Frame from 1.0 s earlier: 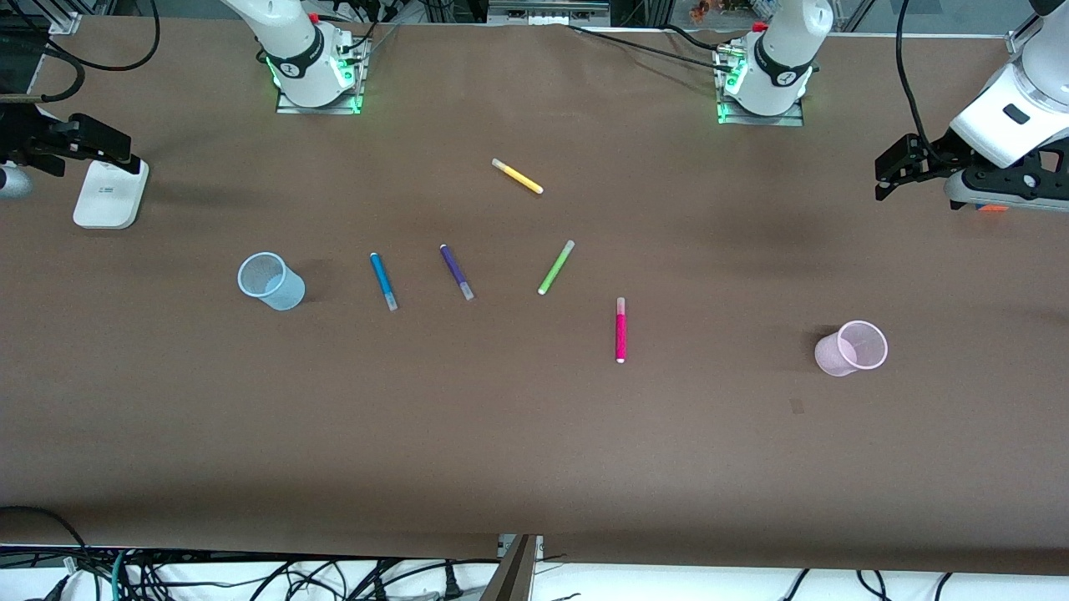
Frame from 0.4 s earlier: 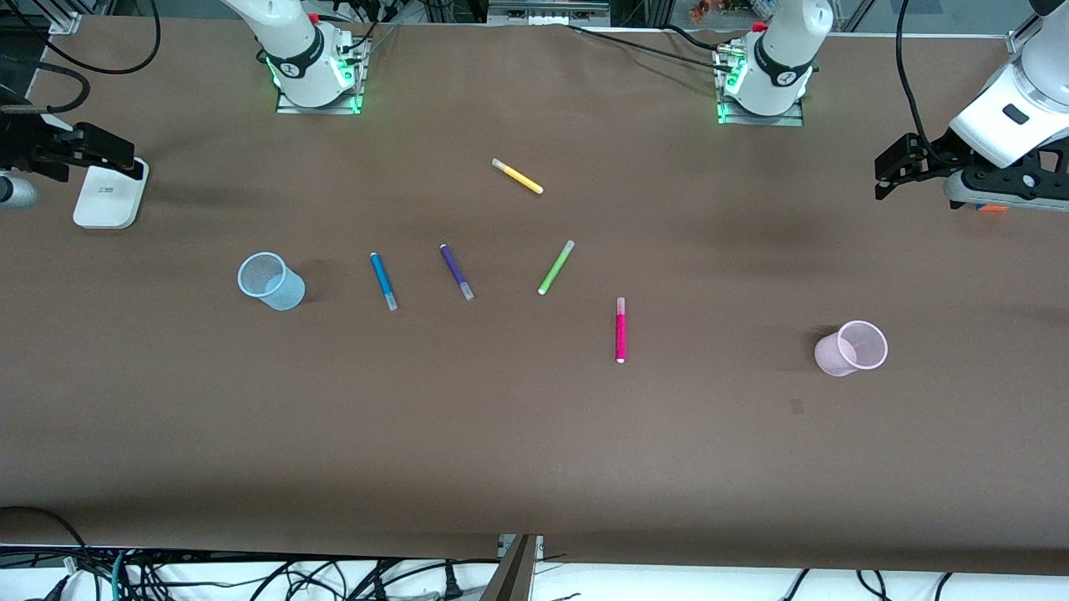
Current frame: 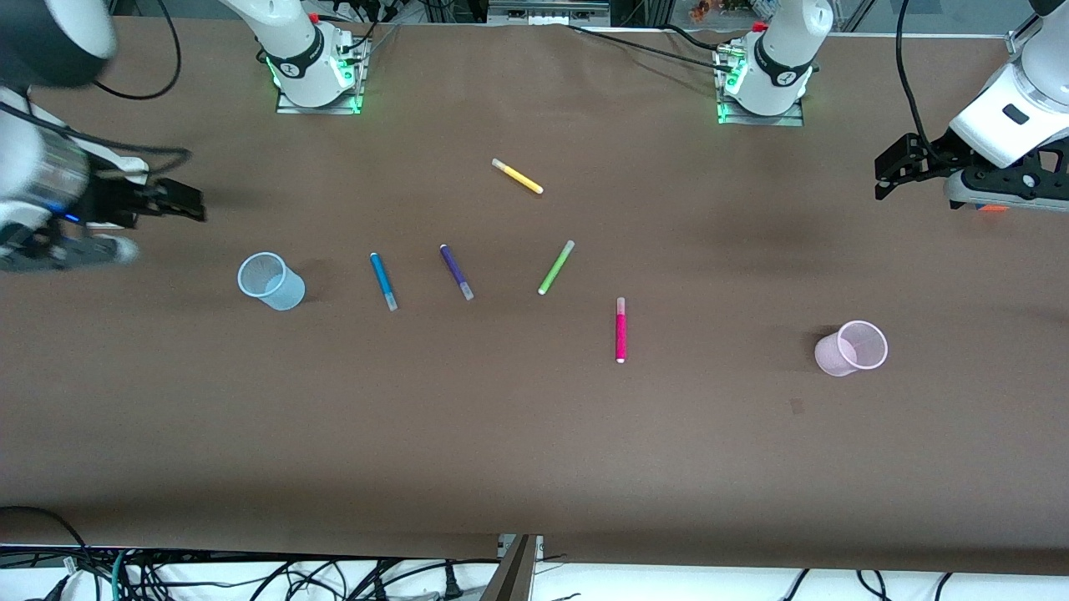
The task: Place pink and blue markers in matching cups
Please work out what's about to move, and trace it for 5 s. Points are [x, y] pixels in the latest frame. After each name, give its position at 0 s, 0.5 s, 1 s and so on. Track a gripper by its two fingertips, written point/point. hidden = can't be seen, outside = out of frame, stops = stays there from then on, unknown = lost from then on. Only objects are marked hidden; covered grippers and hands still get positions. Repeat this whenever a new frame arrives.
robot's left gripper: [879, 194]/[948, 202] [854, 196]/[920, 206] [762, 254]/[814, 268] [659, 286]/[706, 297] [610, 297]/[654, 305] [601, 308]/[641, 315] [610, 309]/[630, 312] [626, 309]/[634, 311] [711, 292]/[720, 296] [853, 285]/[862, 291] [897, 292]/[905, 297]
robot's right gripper: [132, 220]/[196, 214] [245, 282]/[299, 271] [324, 310]/[371, 294] [358, 322]/[401, 306] [369, 315]/[409, 299] [381, 309]/[398, 302] [386, 307]/[393, 304] [384, 310]/[390, 307] [345, 298]/[352, 294] [300, 287]/[305, 281] [272, 276]/[275, 268]

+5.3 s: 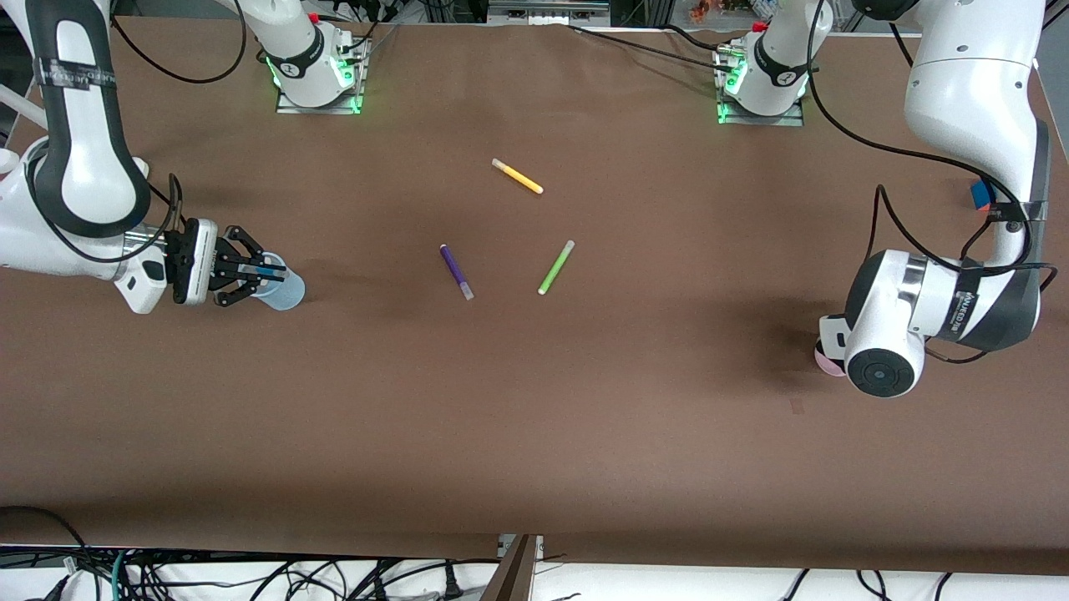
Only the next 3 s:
robot's left gripper: [888, 295]/[901, 303] [873, 290]/[918, 318] [875, 254]/[935, 275] [876, 203]/[945, 215] [874, 199]/[943, 206] stops
robot's right gripper: [282, 278]/[283, 270] [277, 274]/[278, 265] [245, 302]/[258, 258] [195, 289]/[235, 259] [187, 242]/[242, 233] [90, 191]/[156, 187] [69, 151]/[139, 148]

